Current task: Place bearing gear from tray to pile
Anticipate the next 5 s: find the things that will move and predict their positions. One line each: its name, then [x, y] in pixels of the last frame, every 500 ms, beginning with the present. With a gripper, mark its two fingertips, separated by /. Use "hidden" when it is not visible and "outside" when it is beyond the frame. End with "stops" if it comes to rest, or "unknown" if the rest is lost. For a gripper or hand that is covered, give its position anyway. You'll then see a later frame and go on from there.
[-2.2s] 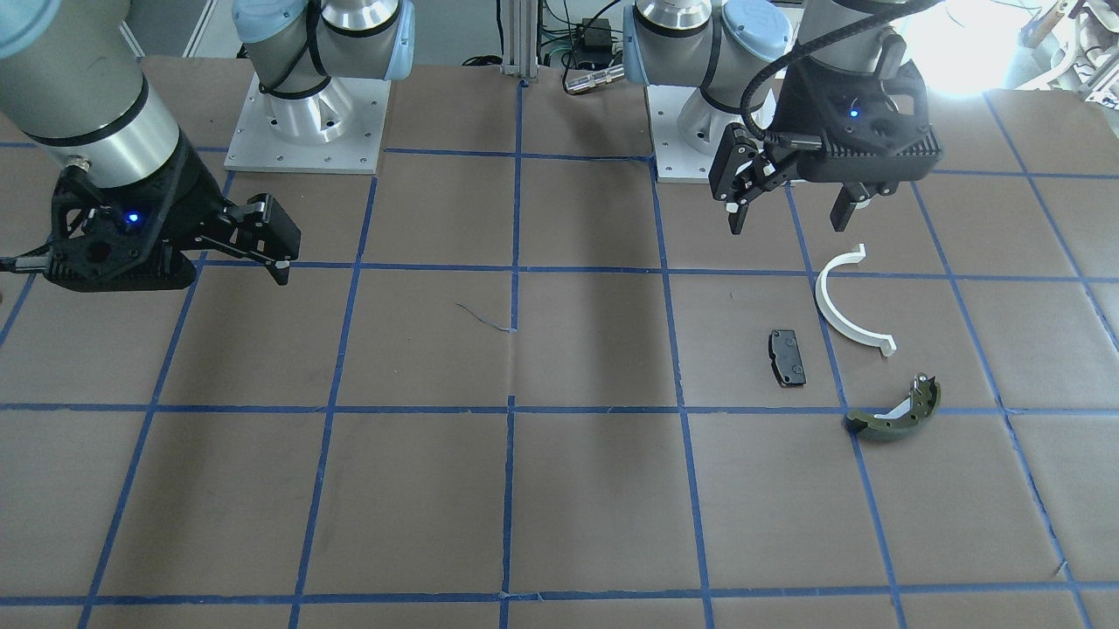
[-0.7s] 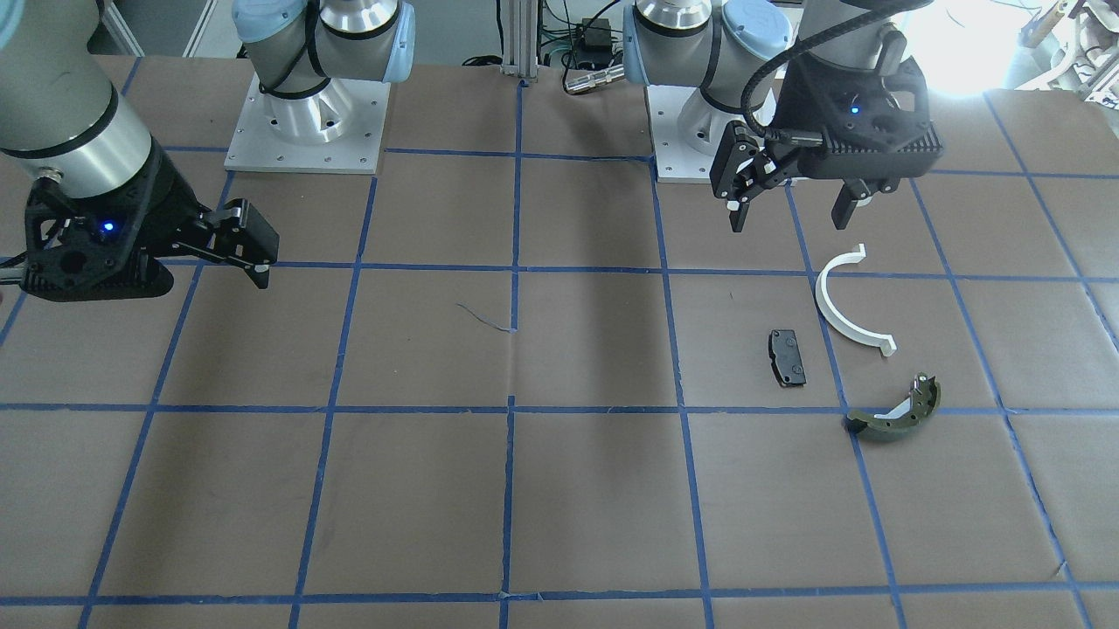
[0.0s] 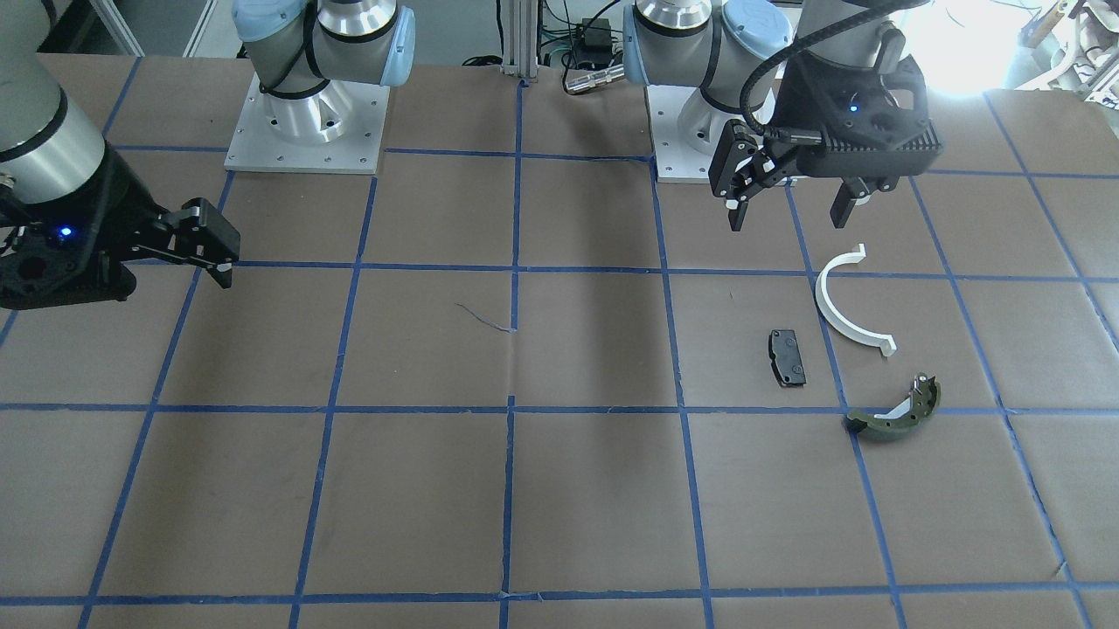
robot's right gripper: [218, 278]/[121, 290] [59, 273]/outside outside outside outside outside outside outside outside stops

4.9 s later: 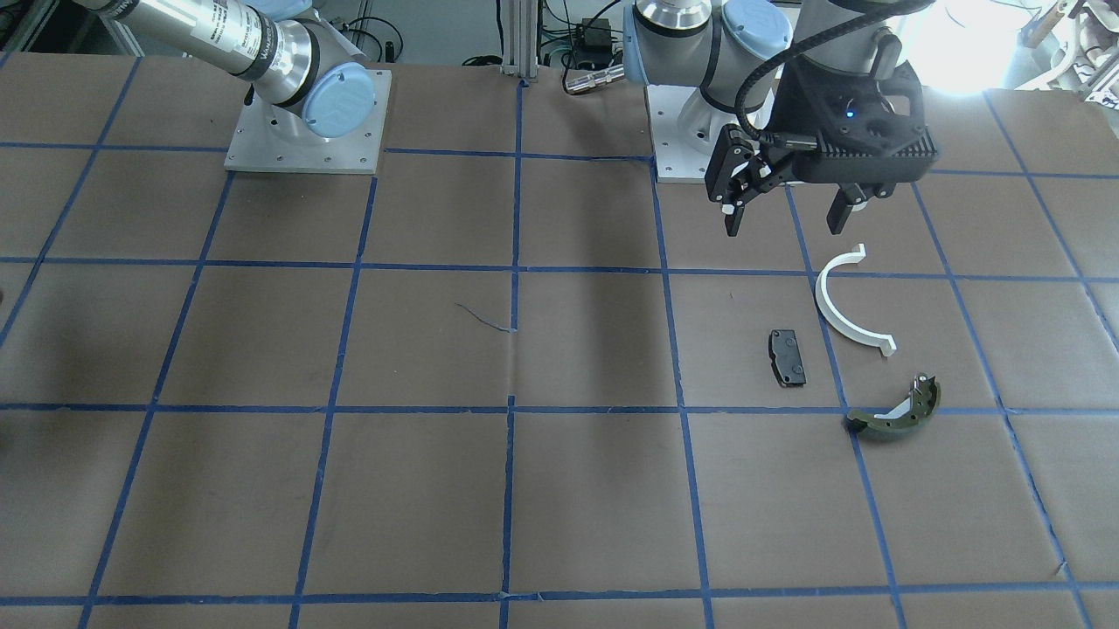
robot's left gripper: [828, 228]/[734, 231] [827, 229]/[733, 231] [827, 229]/[733, 231] [828, 228]/[734, 230] [831, 227]/[736, 229] [833, 231]/[737, 233] [832, 231]/[737, 233] [830, 228]/[735, 230] [831, 226]/[737, 228] [816, 225]/[724, 225] [803, 223]/[714, 221]
robot's right gripper: outside outside outside outside outside [14, 417]/outside [265, 453]/[249, 458] [484, 392]/[469, 393] [601, 343]/[588, 343] [634, 338]/[621, 337] [627, 345]/[615, 345]

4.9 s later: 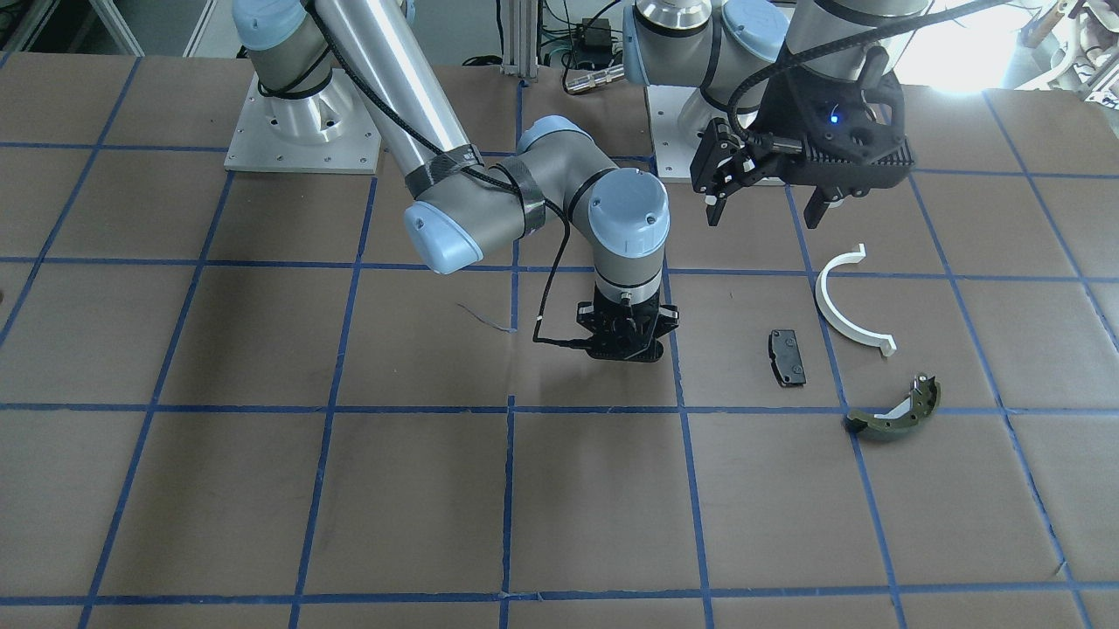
robot's left gripper: [804, 223]/[715, 221] [801, 225]/[712, 222] [796, 239]/[709, 237] [783, 246]/[698, 246] [733, 309]/[656, 307] [675, 341]/[604, 336] [645, 370]/[580, 363] [623, 369]/[563, 363] [615, 368]/[556, 361] [610, 370]/[556, 365] [603, 370]/[560, 366]
robot's right gripper: [632, 342]/[620, 341] [595, 361]/[583, 360] [542, 370]/[488, 366] [378, 358]/[301, 355] [151, 332]/[70, 337] [4, 291]/outside outside outside outside outside outside

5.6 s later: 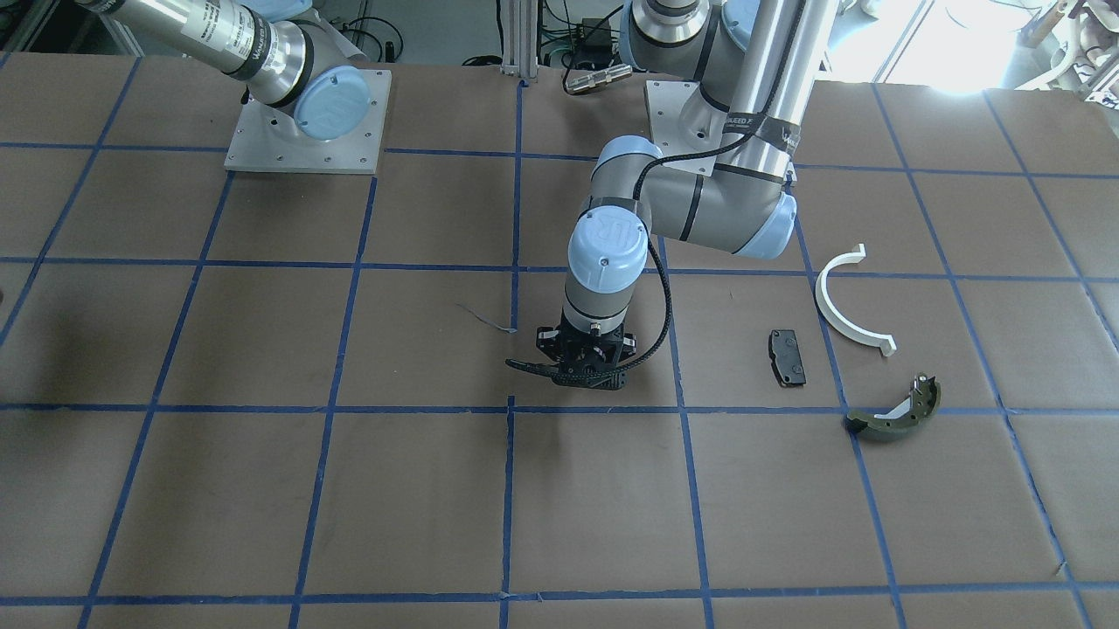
robot's left gripper: [590, 371]/[571, 369] [593, 379]/[577, 378] [659, 381]/[643, 380] [785, 379]/[769, 376] [844, 372]/[830, 368] [832, 365]/[818, 361] [851, 368]/[810, 357] [847, 374]/[787, 364] [788, 376]/[726, 373] [677, 371]/[614, 375] [570, 368]/[508, 370]
robot's right gripper: outside outside outside outside [166, 409]/[145, 412] [382, 371]/[363, 373] [508, 350]/[492, 350] [532, 356]/[517, 356] [524, 364]/[468, 366] [414, 349]/[341, 359] [342, 275]/[254, 283]

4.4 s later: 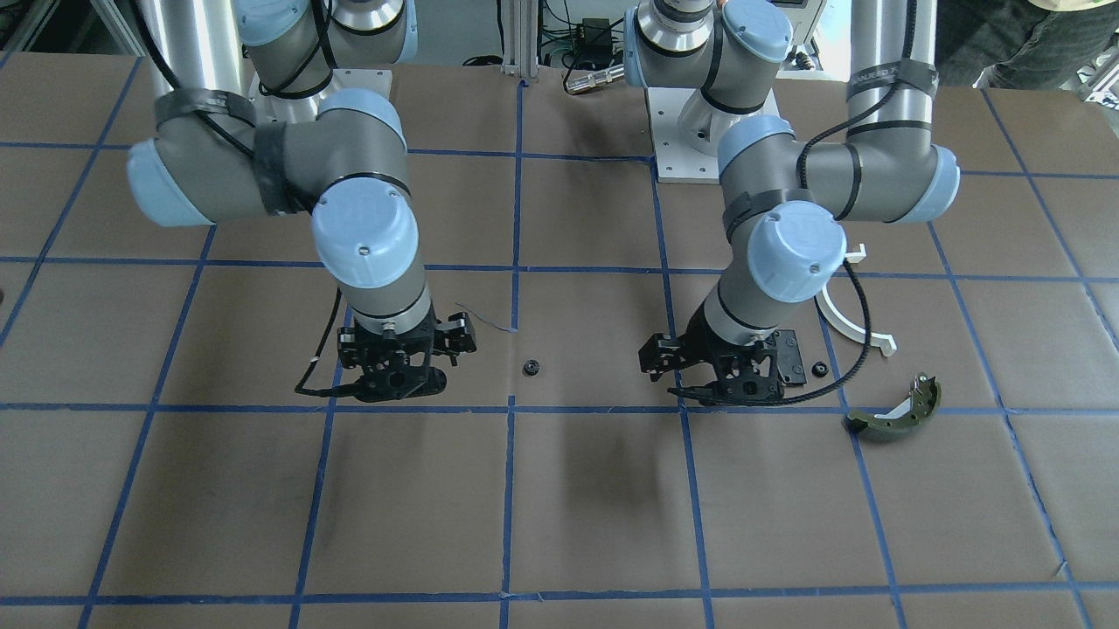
robot's left gripper: [717, 373]/[655, 377] [590, 368]/[527, 371] [550, 366]/[490, 368] [547, 366]/[493, 367] [546, 366]/[498, 367] [531, 369]/[514, 369] [561, 382]/[545, 382] [674, 375]/[658, 373] [800, 356]/[784, 352] [832, 352]/[817, 349] [827, 349]/[813, 346]
robot's right gripper: [450, 358]/[380, 367] [352, 296]/[268, 305] [324, 250]/[231, 254] [305, 234]/[213, 231] [311, 212]/[219, 209] [312, 198]/[220, 194] [310, 193]/[219, 189] [306, 196]/[215, 191] stops

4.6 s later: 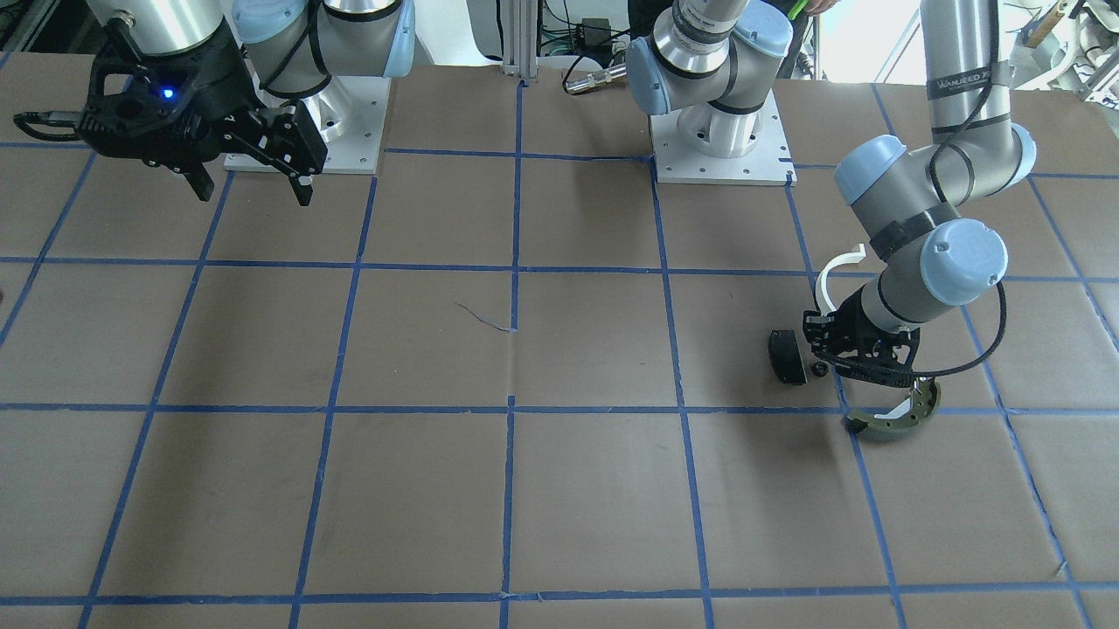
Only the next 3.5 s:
robot's left gripper: [830, 351]/[816, 348] [828, 348]/[811, 345] [860, 353]/[801, 343] [858, 343]/[786, 340] [781, 273]/[696, 270] [766, 234]/[681, 231] [766, 222]/[681, 219] [772, 224]/[684, 221]

